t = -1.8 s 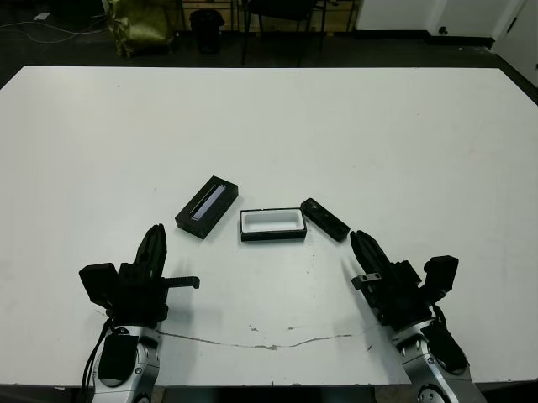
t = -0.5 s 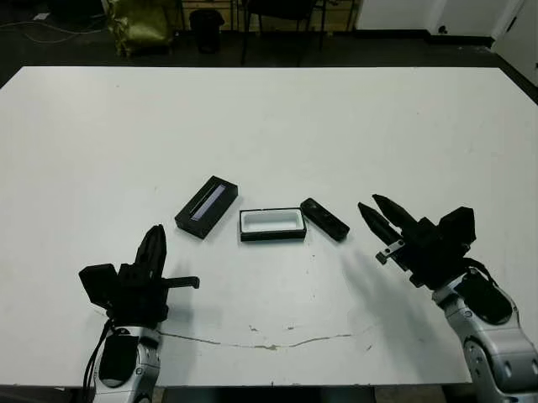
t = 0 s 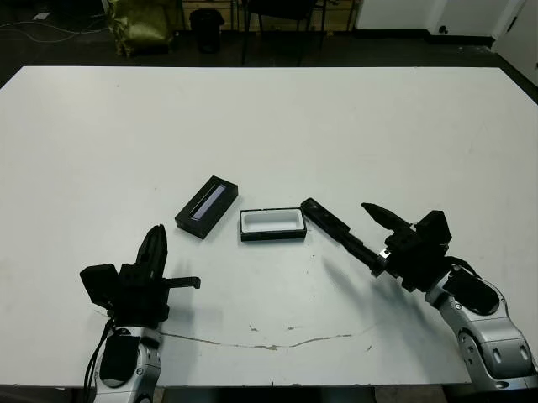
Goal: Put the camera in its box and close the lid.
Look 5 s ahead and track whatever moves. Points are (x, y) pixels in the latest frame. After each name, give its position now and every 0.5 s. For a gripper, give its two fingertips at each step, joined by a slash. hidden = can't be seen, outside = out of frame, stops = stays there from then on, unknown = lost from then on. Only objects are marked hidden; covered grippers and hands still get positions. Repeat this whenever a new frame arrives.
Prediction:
small black camera: (325, 219) (325, 219) (325, 219) (325, 219) (325, 219) (325, 219) (323, 219) (320, 217) (329, 207) (346, 167) (321, 140)
right gripper: (338, 232)/(361, 204) (340, 230)/(345, 221) (338, 225)/(357, 200) (336, 220)/(368, 180) (325, 233)/(360, 189) (318, 244)/(349, 204) (317, 240)/(338, 212) (316, 230)/(328, 213) (327, 221)/(338, 203) (345, 184)/(355, 164) (323, 158)/(329, 135)

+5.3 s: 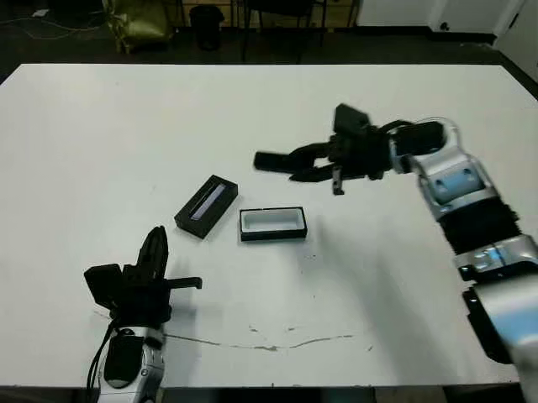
small black camera: (283, 164) (266, 197) (269, 203) (270, 204) (267, 209) (267, 211) (268, 213) (269, 216) (270, 218) stops
right gripper: (288, 179)/(289, 154) (276, 210)/(272, 186) (279, 216)/(274, 192) (279, 216)/(274, 192) (277, 221)/(271, 197) (278, 222)/(271, 199) (278, 224)/(272, 201) (279, 226)/(272, 203) (279, 228)/(273, 206) (278, 230)/(272, 207) (279, 238)/(266, 204)

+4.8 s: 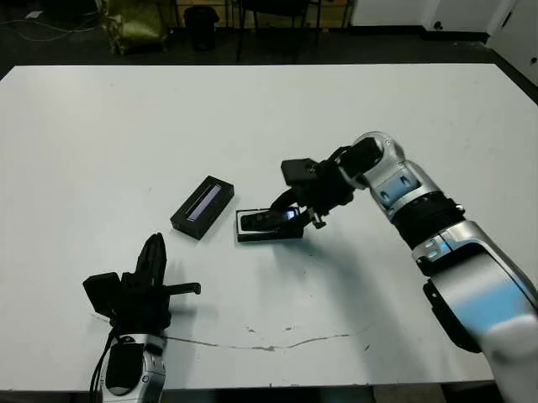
right gripper: (277, 231)/(270, 207) (282, 249)/(261, 198) (288, 213)/(269, 154) (285, 169)/(304, 131) (284, 185)/(294, 166) (274, 201)/(278, 193) (254, 217)/(259, 209) (245, 228)/(250, 221) (247, 216)/(252, 209) (254, 206)/(259, 199) (265, 208)/(269, 201)

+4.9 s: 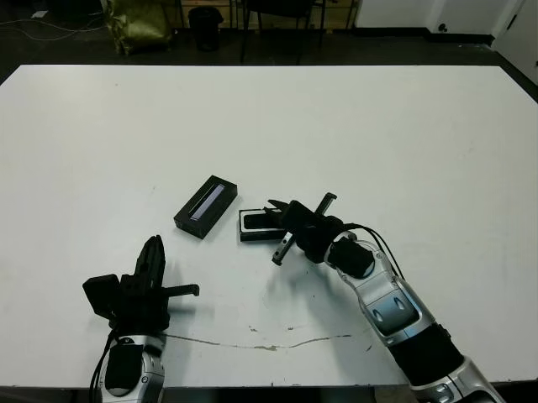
left gripper: (153, 237)/(159, 235) (153, 237)/(159, 235) (153, 237)/(159, 235) (154, 237)/(160, 236) (152, 235)/(158, 234) (153, 226)/(167, 228) (159, 207)/(190, 216) (164, 188)/(214, 205) (161, 191)/(213, 208) (158, 194)/(213, 212) (162, 198)/(217, 216)
right gripper: (263, 207)/(267, 200) (272, 212)/(276, 204) (284, 212)/(288, 205) (294, 212)/(299, 205) (330, 184)/(337, 178) (356, 173)/(364, 169) (366, 190)/(374, 187) (377, 207)/(385, 205) (375, 210)/(384, 208) (374, 213)/(382, 212) (373, 216)/(382, 214)

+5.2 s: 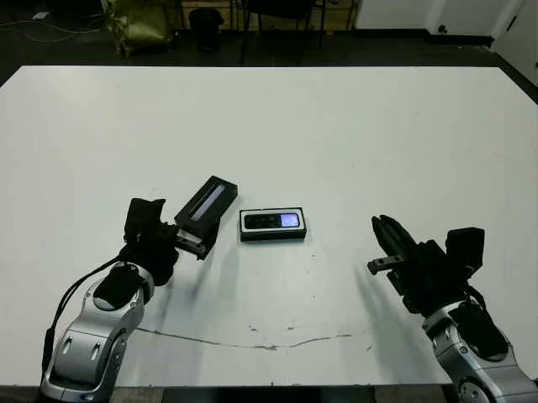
black box lid: (207, 207) (207, 207) (207, 207) (207, 207) (207, 207) (207, 207) (207, 207) (208, 202) (209, 197) (212, 159) (245, 150)
left gripper: (166, 200)/(220, 218) (172, 213)/(224, 227) (169, 217)/(219, 229) (170, 216)/(220, 228) (171, 214)/(221, 227) (172, 213)/(222, 226) (173, 212)/(223, 225) (176, 210)/(217, 223) (179, 208)/(212, 221) (177, 167)/(208, 187) (208, 144)/(232, 174)

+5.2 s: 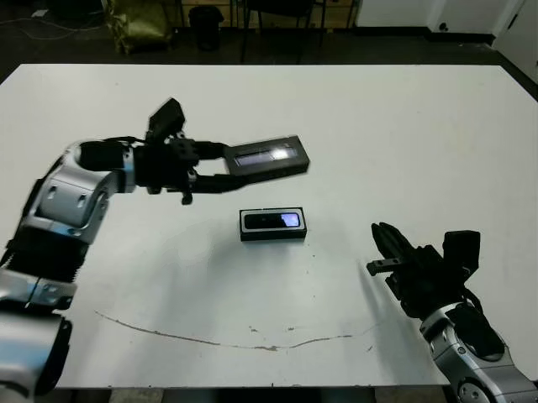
black box lid: (266, 160) (273, 178) (279, 196) (283, 208) (283, 210) (284, 212) (290, 214) (289, 213) (284, 212) (280, 213) (276, 215)
left gripper: (230, 147)/(248, 181) (240, 161)/(253, 196) (250, 175)/(259, 211) (255, 184)/(263, 221) (255, 186)/(263, 222) (254, 189)/(262, 225) (261, 190)/(266, 226) (260, 190)/(266, 225) (255, 189)/(262, 225) (251, 190)/(258, 226) (248, 190)/(254, 227)

